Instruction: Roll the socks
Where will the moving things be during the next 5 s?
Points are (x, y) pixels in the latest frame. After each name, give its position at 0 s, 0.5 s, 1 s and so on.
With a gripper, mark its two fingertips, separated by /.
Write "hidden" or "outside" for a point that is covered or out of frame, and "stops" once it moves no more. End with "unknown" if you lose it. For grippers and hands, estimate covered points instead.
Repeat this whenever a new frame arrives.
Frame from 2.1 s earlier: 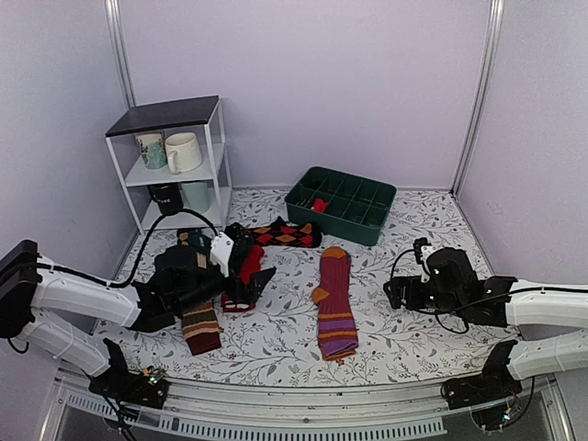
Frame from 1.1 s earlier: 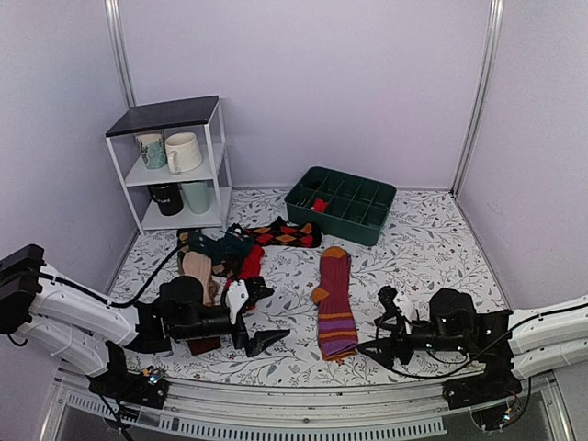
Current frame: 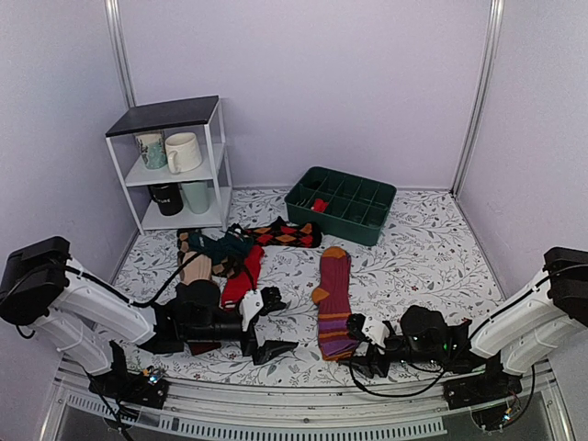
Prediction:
robot's left gripper: (286, 307)/(297, 346) (288, 306)/(299, 345) (289, 314)/(295, 352) (298, 333)/(296, 369) (320, 332)/(320, 362) (320, 341)/(321, 363) (319, 345)/(320, 357) (315, 349)/(315, 349) stops
robot's right gripper: (338, 360)/(347, 336) (339, 360)/(345, 345) (337, 357)/(337, 355) (333, 352)/(334, 351) (331, 353)/(331, 352) (331, 353)/(331, 352) (330, 353)/(331, 353) (329, 353)/(330, 353) (344, 339)/(352, 329) (338, 362)/(344, 342) (326, 363)/(332, 341)

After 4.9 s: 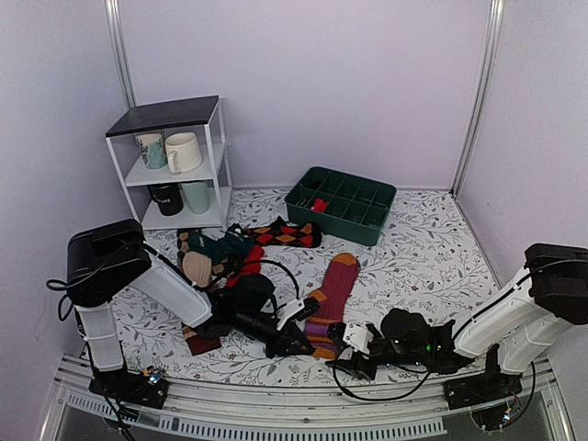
robot's left gripper: (312, 349)/(312, 350) (312, 349)/(312, 350) (309, 341)/(311, 351) (301, 331)/(301, 355) (308, 343)/(305, 370) (312, 348)/(309, 368) (304, 343)/(302, 366) (314, 353)/(309, 374) (314, 350)/(311, 372) (313, 347)/(310, 370) (316, 355)/(315, 361)
robot's right gripper: (326, 363)/(332, 341) (323, 356)/(328, 343) (327, 349)/(328, 348) (329, 355)/(329, 354) (328, 358)/(329, 358) stops

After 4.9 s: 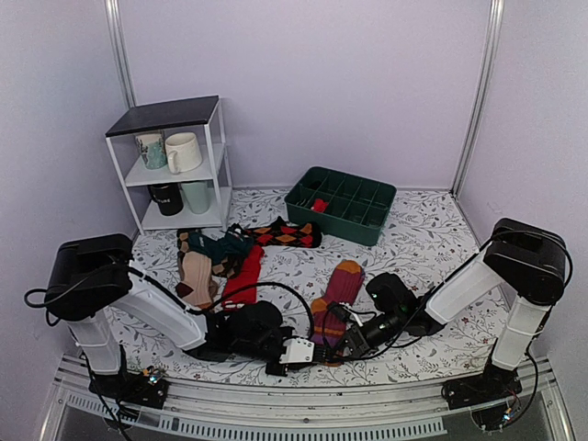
robot's left gripper: (316, 353)/(315, 363) (313, 359)/(313, 361) (321, 361)/(320, 362) (321, 361)/(321, 362) (321, 361)/(320, 362) (311, 353)/(311, 361) (296, 341)/(295, 361) (311, 347)/(308, 368) (316, 355)/(315, 361) stops
robot's right gripper: (330, 361)/(331, 361) (331, 357)/(335, 356) (355, 350)/(360, 335) (338, 376)/(340, 354) (333, 371)/(336, 355) (329, 360)/(330, 358) (336, 358)/(336, 358) (329, 360)/(329, 360) (329, 362)/(329, 361) (330, 357)/(332, 354) (351, 361)/(356, 344)

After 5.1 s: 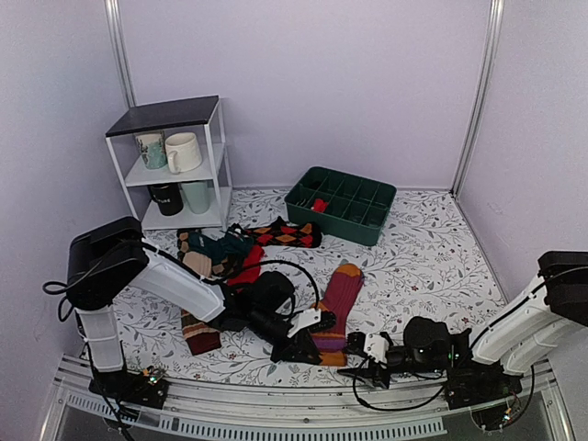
robot's left gripper: (317, 360)/(317, 361) (317, 361)/(316, 362) (313, 350)/(312, 365) (299, 330)/(298, 356) (306, 346)/(303, 371) (312, 351)/(309, 371) (312, 363)/(312, 364) (322, 366)/(321, 367) (321, 365)/(321, 367) (321, 365)/(321, 367) (315, 357)/(315, 369)
robot's right gripper: (338, 370)/(342, 350) (331, 371)/(334, 352) (333, 359)/(333, 358) (326, 360)/(326, 360) (330, 367)/(330, 367) (330, 368)/(330, 368) (329, 368)/(330, 368) (339, 356)/(343, 349) (335, 377)/(339, 359) (337, 373)/(342, 356) (336, 368)/(337, 365)

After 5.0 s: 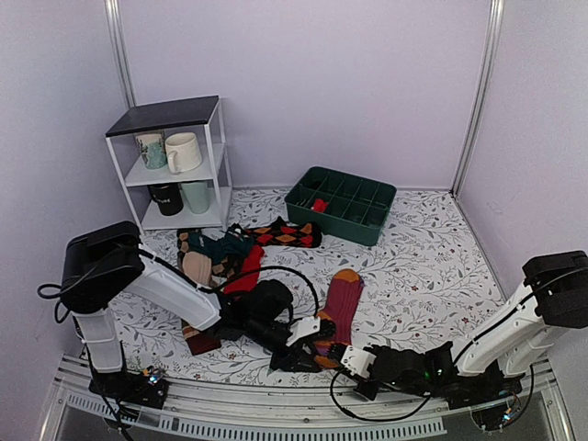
robot's left gripper: (317, 359)/(317, 369) (296, 338)/(296, 354) (314, 356)/(311, 374) (316, 350)/(313, 371) (317, 356)/(313, 376) (317, 366)/(317, 368) (315, 367)/(315, 369) (315, 368)/(315, 369) (315, 368)/(315, 370) (309, 356)/(308, 371) (302, 348)/(300, 367)
robot's right gripper: (336, 368)/(337, 365) (340, 369)/(341, 367) (328, 371)/(330, 370) (328, 374)/(329, 373) (327, 375)/(328, 373) (327, 374)/(329, 372) (356, 354)/(364, 340) (333, 383)/(339, 360) (330, 382)/(335, 362) (328, 372)/(329, 369) (329, 369)/(330, 367)

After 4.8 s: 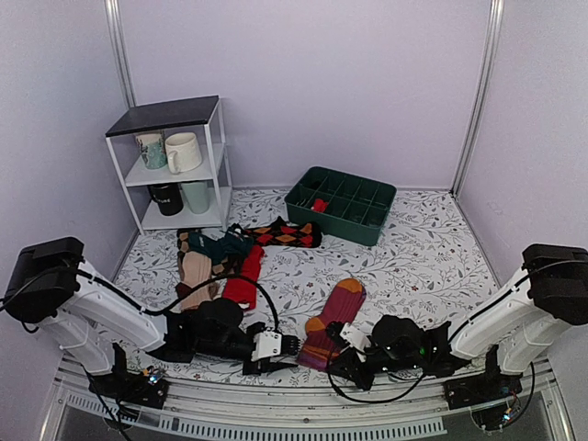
robot's left gripper: (297, 346)/(296, 365) (303, 350)/(300, 375) (306, 349)/(303, 374) (309, 361)/(307, 371) (314, 366)/(314, 368) (317, 367)/(317, 369) (318, 368)/(318, 369) (314, 360)/(313, 370) (294, 346)/(293, 366) (308, 355)/(304, 376) (315, 363)/(310, 383)
robot's right gripper: (328, 370)/(329, 368) (328, 372)/(329, 371) (325, 376)/(326, 374) (326, 376)/(327, 374) (331, 367)/(338, 358) (332, 382)/(338, 361) (330, 376)/(335, 360) (330, 367)/(331, 364) (333, 366)/(334, 363) (333, 371)/(334, 370) (331, 372)/(332, 371)

